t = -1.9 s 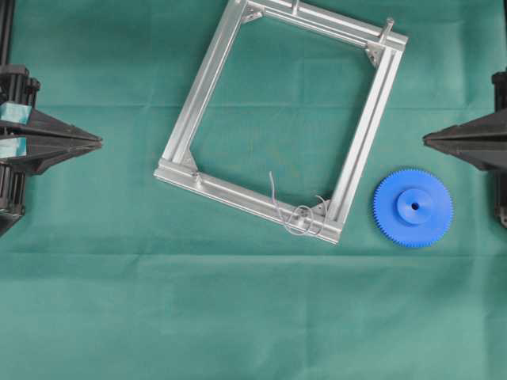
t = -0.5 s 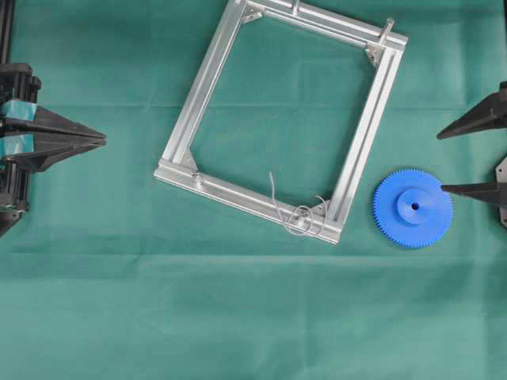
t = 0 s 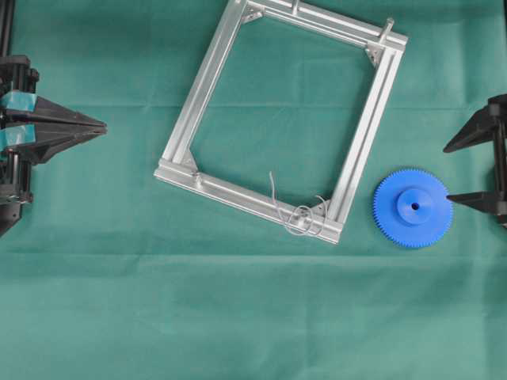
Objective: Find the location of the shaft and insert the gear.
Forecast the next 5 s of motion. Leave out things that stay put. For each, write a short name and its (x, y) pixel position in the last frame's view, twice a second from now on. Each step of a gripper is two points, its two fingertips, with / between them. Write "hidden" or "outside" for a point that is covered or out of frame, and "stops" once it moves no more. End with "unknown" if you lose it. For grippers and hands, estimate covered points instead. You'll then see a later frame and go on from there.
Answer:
blue plastic gear: (413, 207) (413, 207) (413, 207) (413, 207) (413, 207) (412, 207) (411, 204) (409, 201) (393, 200) (363, 204) (331, 210)
robot's left gripper: (88, 131)/(88, 132) (92, 132)/(92, 133) (106, 136)/(106, 137) (106, 137)/(106, 137) (106, 136)/(106, 137) (106, 136)/(106, 137) (106, 136)/(106, 137) (106, 136)/(106, 137) (107, 137)/(107, 138) (110, 137)/(110, 138) (111, 139)/(111, 140)
robot's right gripper: (446, 205)/(447, 148) (435, 212)/(438, 158) (422, 224)/(425, 173) (413, 233)/(415, 184) (411, 234)/(414, 185) (411, 227)/(415, 191) (413, 226)/(416, 189) (409, 222)/(412, 182) (398, 220)/(401, 178) (356, 230)/(359, 188) (323, 233)/(327, 191)

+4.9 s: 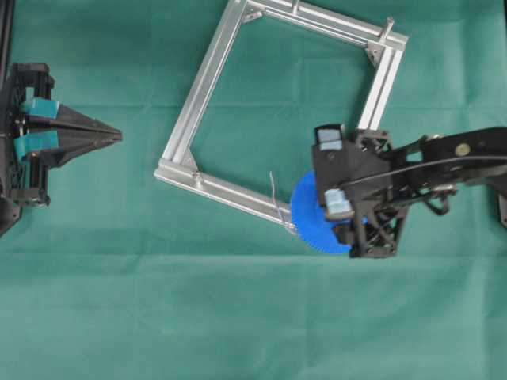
blue plastic gear: (334, 209) (318, 215) (303, 221) (287, 227) (286, 197) (295, 207) (303, 216) (305, 213) (302, 202) (302, 204) (301, 213)
robot's right gripper: (331, 232)/(334, 189) (314, 237)/(318, 195) (302, 258)/(303, 215) (283, 250)/(283, 206) (281, 217)/(284, 175) (303, 208)/(307, 166) (303, 227)/(308, 185) (305, 251)/(309, 208) (297, 224)/(302, 182) (297, 221)/(302, 179) (298, 238)/(304, 195)

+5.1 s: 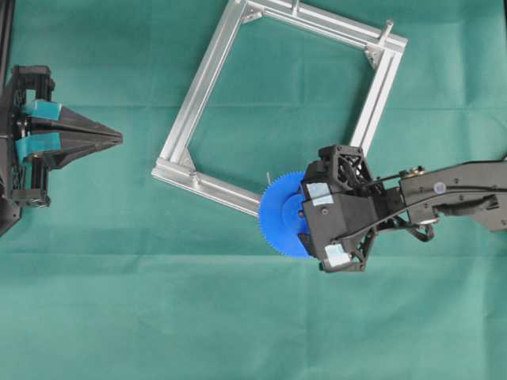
robot's right gripper: (296, 238)/(302, 196) (293, 239)/(297, 197) (310, 236)/(316, 195) (309, 236)/(315, 195) (305, 237)/(311, 195) (304, 237)/(310, 196) (306, 238)/(312, 196) (306, 237)/(312, 196) (305, 230)/(311, 188) stops

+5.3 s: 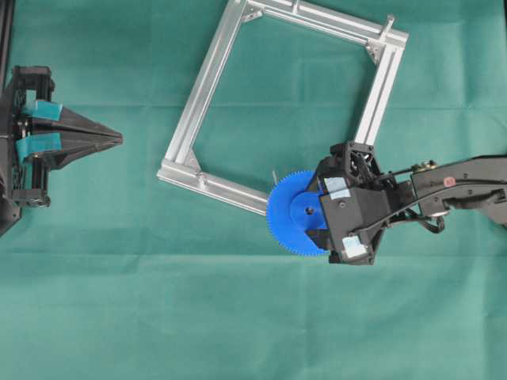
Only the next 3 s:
robot's right gripper: (306, 229)/(313, 188) (305, 233)/(313, 186) (303, 234)/(312, 182) (302, 234)/(311, 182) (300, 227)/(308, 172) (309, 220)/(317, 162) (315, 219)/(324, 161)

